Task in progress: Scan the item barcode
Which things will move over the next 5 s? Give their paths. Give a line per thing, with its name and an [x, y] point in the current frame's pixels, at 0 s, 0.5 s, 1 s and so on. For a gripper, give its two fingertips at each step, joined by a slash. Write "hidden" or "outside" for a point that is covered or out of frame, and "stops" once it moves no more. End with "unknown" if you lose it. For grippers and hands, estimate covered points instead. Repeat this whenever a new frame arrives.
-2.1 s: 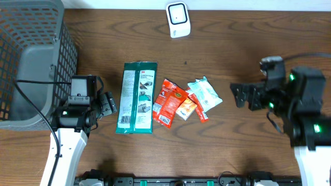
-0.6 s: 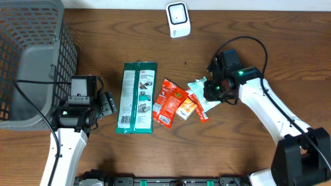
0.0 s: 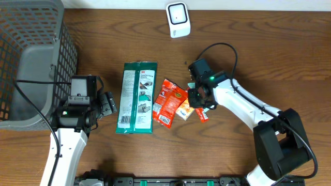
green 3M glove package: [137, 98] [137, 98] [137, 98] [137, 98] [137, 98] [136, 98] [136, 98] [135, 98] [130, 99] stops
red snack pouch: [169, 103] [169, 103] [169, 103] [169, 103] [169, 103] [167, 103] [167, 103] [166, 103] [160, 103] stops
small orange packet: [186, 108] [186, 108] [186, 108] [186, 108] [185, 108] [183, 107] [183, 107] [182, 107] [177, 105] stops
robot's right gripper: [193, 103]/[198, 103] [184, 99]/[188, 98] [196, 98]/[196, 98] [198, 105]/[198, 105] [191, 106]/[191, 106] [185, 101]/[185, 101] [196, 92]/[196, 92] [199, 105]/[199, 105] [185, 101]/[186, 101] [198, 98]/[206, 97] [198, 94]/[205, 91]

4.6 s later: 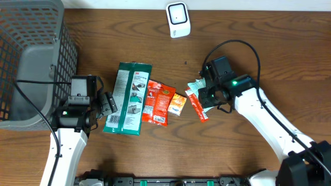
robot's right gripper: [199, 100]/[209, 97] [197, 93]/[203, 90] [195, 95]/[201, 93] [203, 76]/[208, 75] [201, 85]/[203, 84] [203, 86]/[210, 84] [210, 102]/[214, 100] [209, 102]/[211, 102] [211, 105]/[213, 105] [205, 95]/[207, 95] [201, 97]/[203, 97]

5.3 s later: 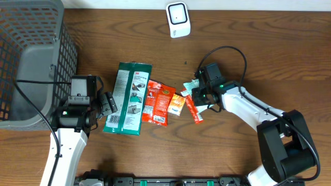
pale mint wipes packet: [200, 96] [198, 97] [198, 97] [198, 97] [198, 97] [198, 97] [198, 97] [199, 94] [204, 80] [205, 76] [204, 76]
robot's right gripper: [194, 98]/[196, 98] [190, 91]/[201, 90] [200, 89]/[211, 86] [203, 80]/[216, 76] [200, 90]/[210, 87] [198, 91]/[207, 88] [197, 91]/[201, 90] [198, 93]/[200, 92] [205, 77]/[205, 77] [207, 69]/[207, 69] [207, 71]/[207, 71]

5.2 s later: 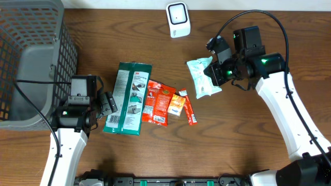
pale mint wipes packet: [204, 77] [201, 80] [198, 82] [200, 82] hidden hidden hidden hidden [175, 6] [174, 13] [175, 14]
robot's right gripper: [205, 71]/[205, 71] [204, 73]/[204, 73] [201, 75]/[201, 75] [202, 72]/[202, 72] [219, 42]/[219, 42] [199, 24]/[199, 24] [180, 12]/[180, 12] outside [171, 5]/[171, 5] [171, 14]/[171, 14] [171, 16]/[171, 16]

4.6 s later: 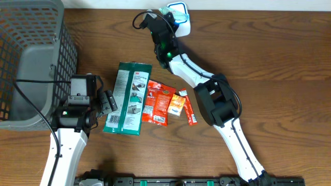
pale mint wipes packet: [174, 14] [175, 13] [199, 27] [222, 40] [250, 66] [249, 95] [247, 96] stops
robot's right gripper: [171, 16]/[171, 16] [171, 15]/[171, 15] [176, 8]/[176, 8] [214, 27]/[214, 27] [252, 59]/[252, 59] [251, 89]/[251, 89] [252, 94]/[252, 94] [249, 93]/[269, 97] [248, 95]/[269, 99] [235, 88]/[252, 92] [224, 97]/[230, 97]

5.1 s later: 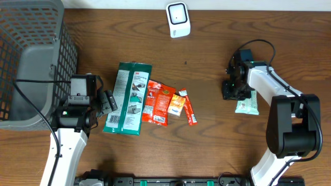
red stick sachet: [188, 107] [188, 107] [188, 107] [189, 107] [196, 104] [203, 102] [201, 103] [200, 104] [199, 104] [199, 104] [202, 105]
pale mint wipes packet: [247, 98] [257, 98] stops
robot's right gripper: [226, 98]/[232, 98] [233, 100]/[241, 101] [194, 101]/[201, 100] [183, 109]/[190, 106] [196, 104]/[205, 102] [202, 103]/[214, 103] [197, 105]/[207, 106] [191, 107]/[201, 110] [198, 91]/[201, 92] [193, 84]/[193, 84] [195, 89]/[196, 89]

